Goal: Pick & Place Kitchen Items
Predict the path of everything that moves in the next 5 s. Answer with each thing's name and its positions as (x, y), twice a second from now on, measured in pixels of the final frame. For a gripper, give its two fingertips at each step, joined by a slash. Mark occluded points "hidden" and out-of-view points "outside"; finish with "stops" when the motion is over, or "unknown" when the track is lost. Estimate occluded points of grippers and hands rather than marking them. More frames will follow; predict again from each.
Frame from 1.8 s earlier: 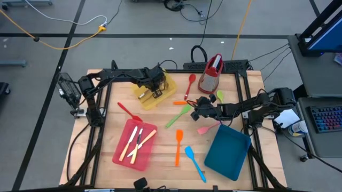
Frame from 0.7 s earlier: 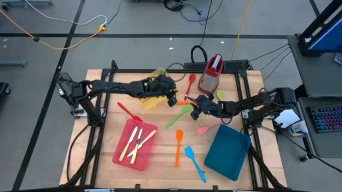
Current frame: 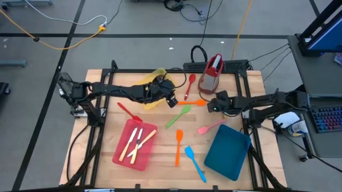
light green spoon: (223, 104) (223, 104) (223, 104) (223, 104) (218, 105) (208, 102) (204, 99) (193, 103) (197, 106) (201, 107) (192, 105)
pink spatula: (211, 126) (211, 126) (211, 126) (211, 126) (208, 127) (198, 128) stops
robot's left gripper: (173, 86)/(175, 89) (173, 87)/(175, 90) (172, 88)/(174, 91) (173, 90)/(175, 92) (173, 90)/(175, 93) (174, 95)/(176, 97) (184, 98)/(186, 101) (198, 110)/(199, 113) (198, 109)/(198, 112) (202, 109)/(202, 112) (202, 107)/(202, 111)
robot's right gripper: (216, 101)/(220, 100) (216, 101)/(220, 100) (219, 98)/(223, 97) (218, 101)/(222, 100) (214, 102)/(215, 101) (200, 99)/(200, 98) (200, 94)/(201, 93) (189, 102)/(189, 101) (196, 104)/(196, 103) (200, 105)/(200, 104) (192, 104)/(192, 103)

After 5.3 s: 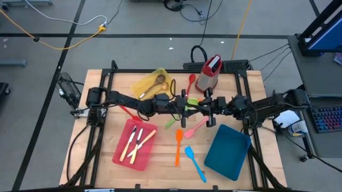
light green spoon: (191, 104) (191, 104) (190, 104) (191, 105) (192, 105) (191, 105) (191, 103) (189, 103) (183, 99) (168, 87) (158, 87)
robot's left gripper: (202, 106)/(202, 110) (202, 105)/(202, 109) (201, 108)/(201, 110) (199, 110)/(199, 112) (195, 108)/(195, 110) (196, 106)/(197, 109) (198, 104)/(198, 106) (196, 103)/(196, 104) (190, 99)/(190, 100) (169, 84)/(170, 85) (160, 88)/(161, 89)
robot's right gripper: (194, 104)/(194, 103) (193, 105)/(193, 103) (192, 106)/(192, 104) (192, 105)/(192, 103) (192, 103)/(192, 103) (192, 103)/(192, 103) (192, 101)/(192, 101) (191, 102)/(191, 100) (193, 100)/(194, 95) (196, 102)/(197, 98) (197, 105)/(198, 101)

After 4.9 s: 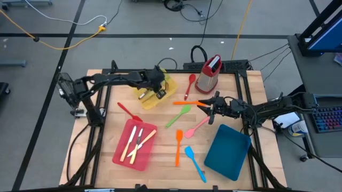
red and steel box grater: (208, 75) (208, 75) (208, 75) (208, 75) (208, 75) (208, 75) (208, 75) (208, 75) (208, 75) (211, 76) (220, 79)
robot's left gripper: (160, 85)/(160, 86) (158, 90)/(159, 91) (158, 88)/(159, 89) (157, 85)/(159, 89) (171, 80)/(173, 84) (187, 93)/(188, 97) (190, 96)/(193, 99) (187, 93)/(190, 95) (186, 93)/(189, 95) (183, 96)/(185, 98) (182, 96)/(184, 98)

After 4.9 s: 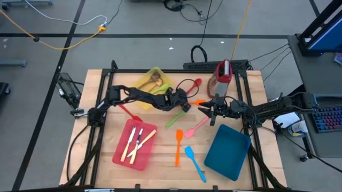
red spoon: (192, 89) (191, 84) (176, 79) (154, 82) (154, 90) (157, 92) stops
robot's left gripper: (182, 97)/(184, 99) (182, 91)/(183, 93) (168, 83)/(169, 85) (147, 84)/(148, 86) (146, 97)/(147, 99) (147, 95)/(148, 98) (146, 95)/(147, 97) (146, 93)/(148, 99) (133, 95)/(134, 103) (123, 105)/(122, 112) (130, 107)/(128, 113)

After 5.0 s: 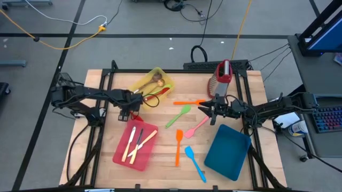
pink tray: (135, 145) (136, 145) (136, 146) (137, 146) (138, 147) (139, 148) (141, 150) (143, 153) (144, 155) stops
cream-handled knife: (129, 144) (129, 144) (130, 145) (130, 145) (131, 145) (133, 145) (135, 146) (137, 147) (139, 149) stops
cream-handled knife: (136, 146) (137, 147) (137, 147) (138, 147) (139, 148) (139, 148) (141, 150) (143, 153) (145, 155) stops
cream-handled knife: (143, 143) (143, 143) (144, 144) (144, 144) (146, 145) (147, 146) (149, 147) (151, 150) (153, 153) stops
robot's left gripper: (130, 107)/(128, 113) (128, 110)/(128, 112) (129, 111)/(129, 111) (130, 110)/(130, 112) (134, 114)/(133, 117) (134, 115)/(134, 116) (140, 122)/(140, 122) (144, 120)/(143, 125) (147, 126)/(146, 131) (142, 120)/(141, 125) (142, 118)/(142, 121)

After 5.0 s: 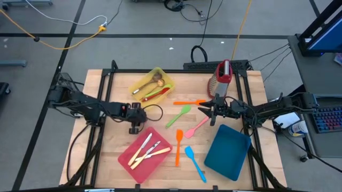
red spatula: (134, 113) hidden hidden hidden (165, 110) (171, 110) (173, 112) (175, 113) (184, 123) (193, 133) (206, 142)
robot's left gripper: (142, 118)/(142, 121) (145, 118)/(145, 118) (149, 113)/(149, 113) (161, 112)/(161, 112) (174, 109)/(174, 109) (177, 109)/(177, 109) (180, 111)/(180, 111) (180, 111)/(180, 111) (178, 109)/(178, 110) (176, 107)/(176, 107) (175, 107)/(175, 108)
robot's right gripper: (198, 107)/(199, 103) (198, 107)/(199, 103) (198, 107)/(199, 103) (198, 107)/(199, 103) (197, 108)/(197, 103) (181, 111)/(181, 106) (179, 112)/(178, 109) (178, 112)/(178, 111) (182, 113)/(182, 113) (198, 120)/(197, 119) (203, 128)/(203, 128)

